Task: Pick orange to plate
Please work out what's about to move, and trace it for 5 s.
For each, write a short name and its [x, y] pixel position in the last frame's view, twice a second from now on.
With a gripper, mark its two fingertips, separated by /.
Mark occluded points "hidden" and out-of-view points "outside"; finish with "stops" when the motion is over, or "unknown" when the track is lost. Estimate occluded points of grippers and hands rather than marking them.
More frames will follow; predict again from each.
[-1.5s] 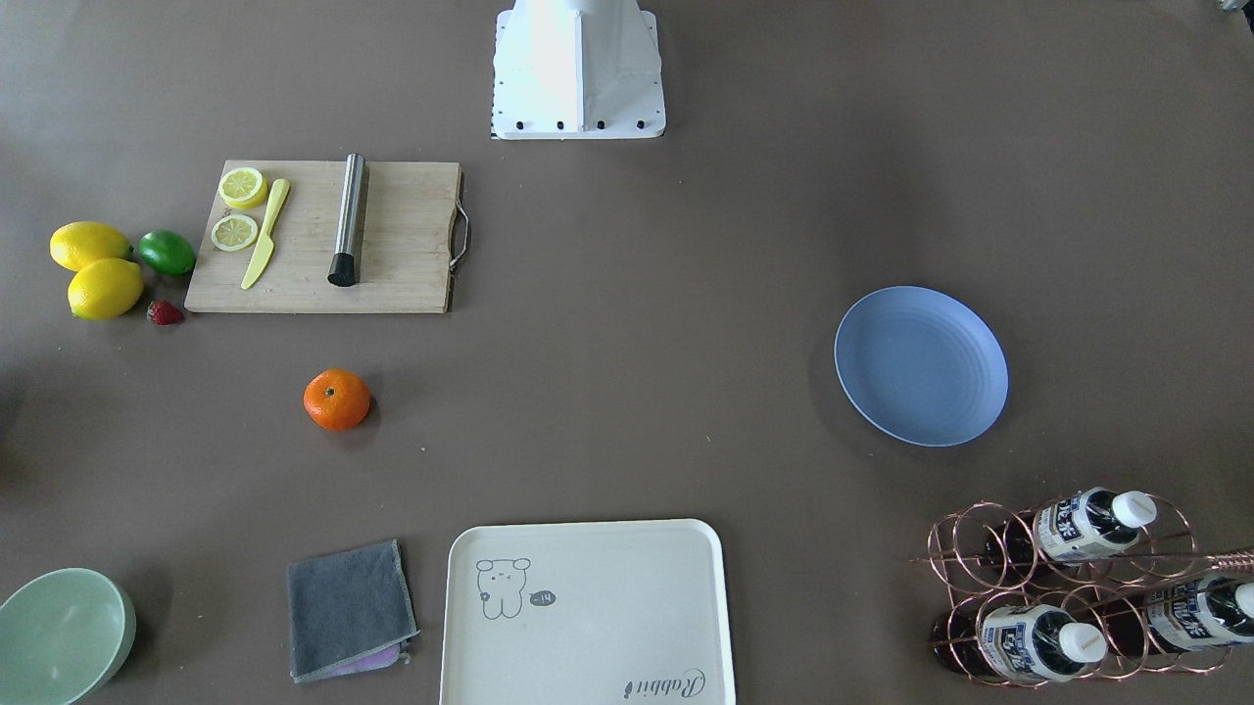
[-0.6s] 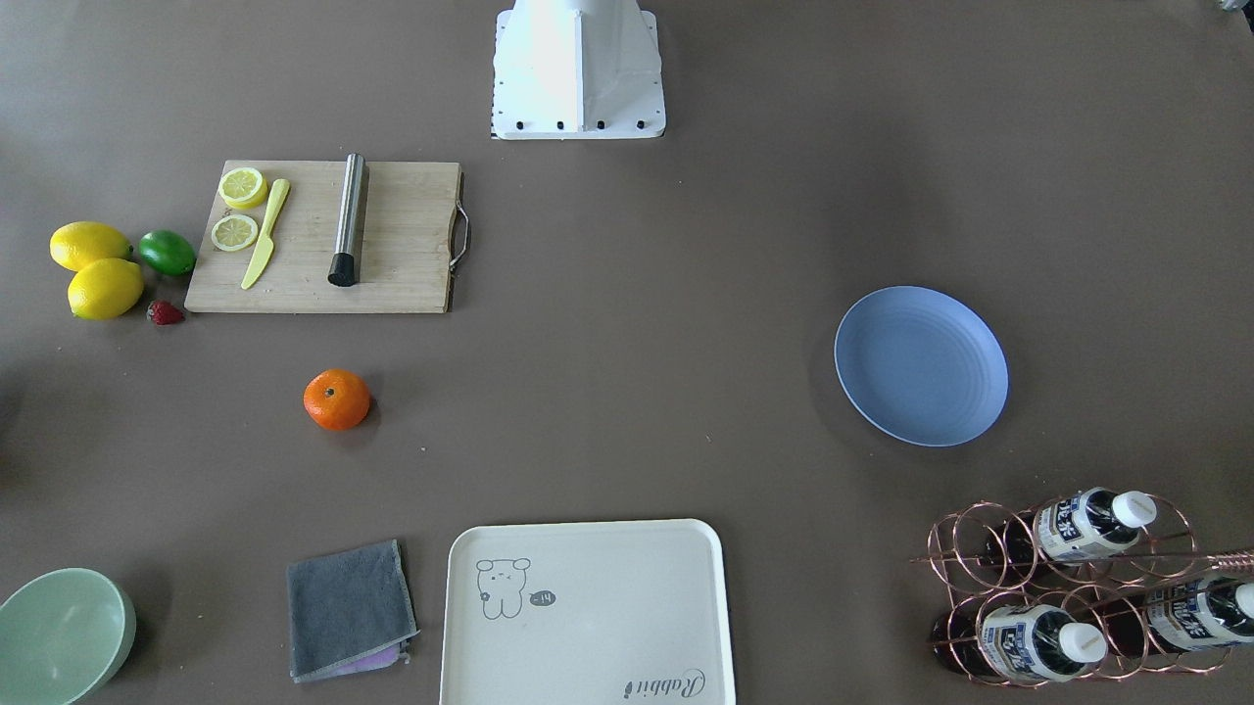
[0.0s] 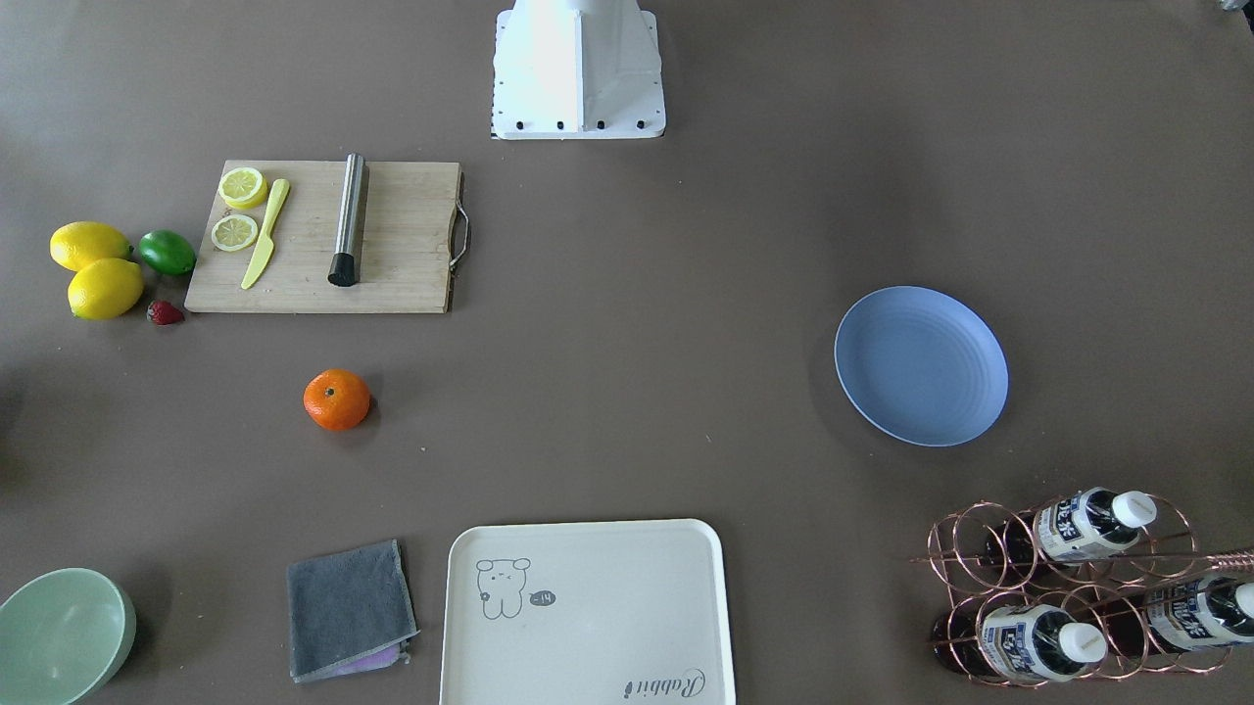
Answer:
robot's left gripper: outside outside outside outside outside outside outside outside outside outside/[1239, 272] [1174, 322]/[1109, 304]

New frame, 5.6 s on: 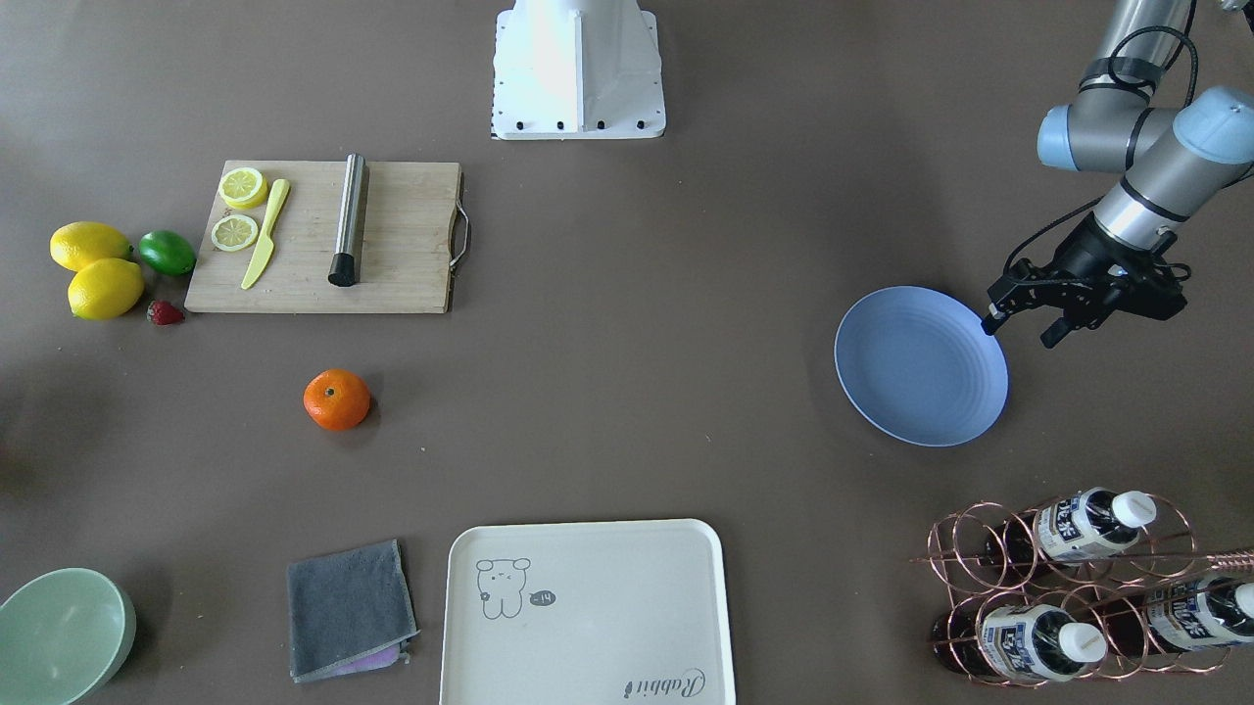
blue plate: [921, 366] [921, 366] [921, 366] [915, 348] [877, 323] [788, 324] [699, 325] [623, 325] [585, 324] [568, 323] [568, 323]
robot's left gripper: [1042, 344]/[986, 332] [1028, 349]/[973, 337] [1000, 343]/[950, 331] [982, 336]/[952, 328] [979, 340]/[976, 339] [951, 357]/[949, 357] [822, 341]/[820, 341] [692, 310]/[689, 310] [656, 299]/[653, 299] [679, 303]/[640, 302] [693, 303]/[635, 300]
robot's right gripper: outside outside outside outside outside [2, 332]/outside [133, 358]/[54, 360] [233, 366]/[157, 367] [299, 364]/[224, 364] [349, 389]/[275, 389] [364, 403]/[294, 402]

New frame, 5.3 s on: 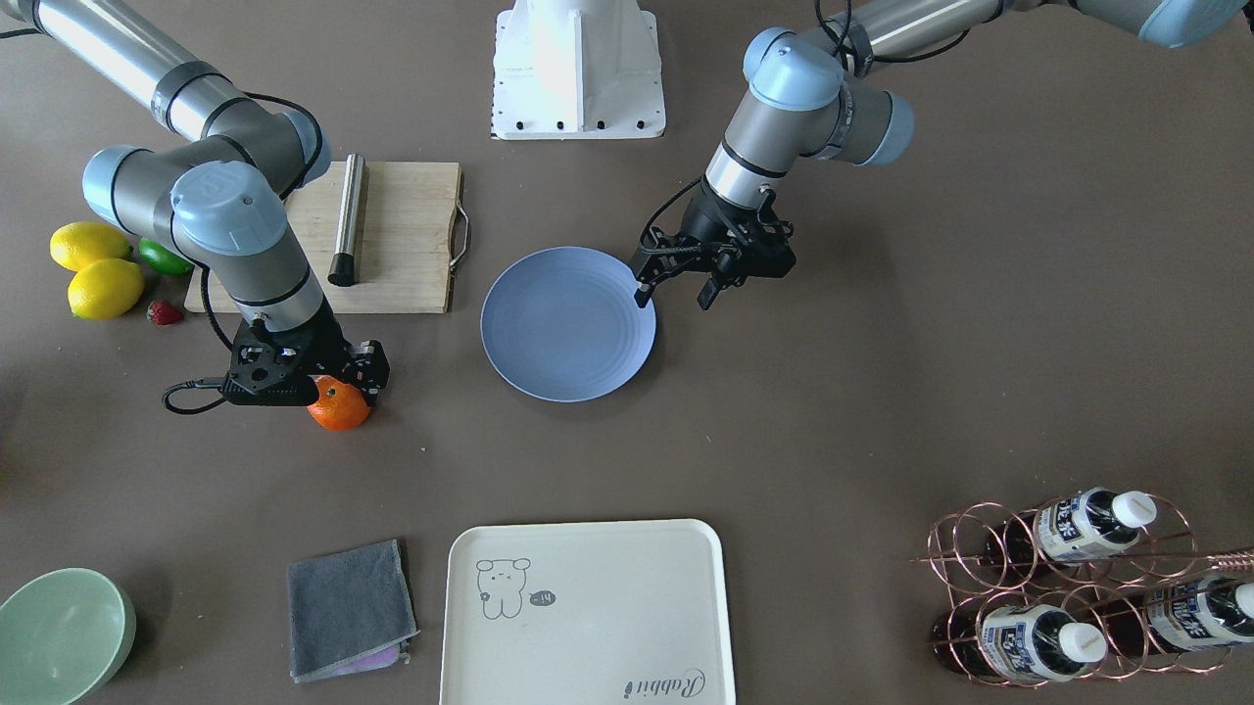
orange: [337, 400] [404, 368] [475, 337] [540, 314] [555, 318] [564, 322] stops
robot's left gripper: [699, 307]/[640, 304] [788, 348]/[723, 336] [938, 342]/[867, 322] [1053, 349]/[977, 333] [1152, 343]/[1072, 324] [1182, 332]/[1103, 311] outside/[1177, 275] outside/[1238, 233] outside outside outside
robot's right gripper: [367, 405]/[308, 404] [409, 384]/[348, 385] [513, 336]/[454, 335] [572, 320]/[515, 320] [585, 325]/[530, 324] [609, 320]/[541, 318] [574, 294]/[498, 292] [343, 283]/[255, 285] [15, 286]/outside outside outside

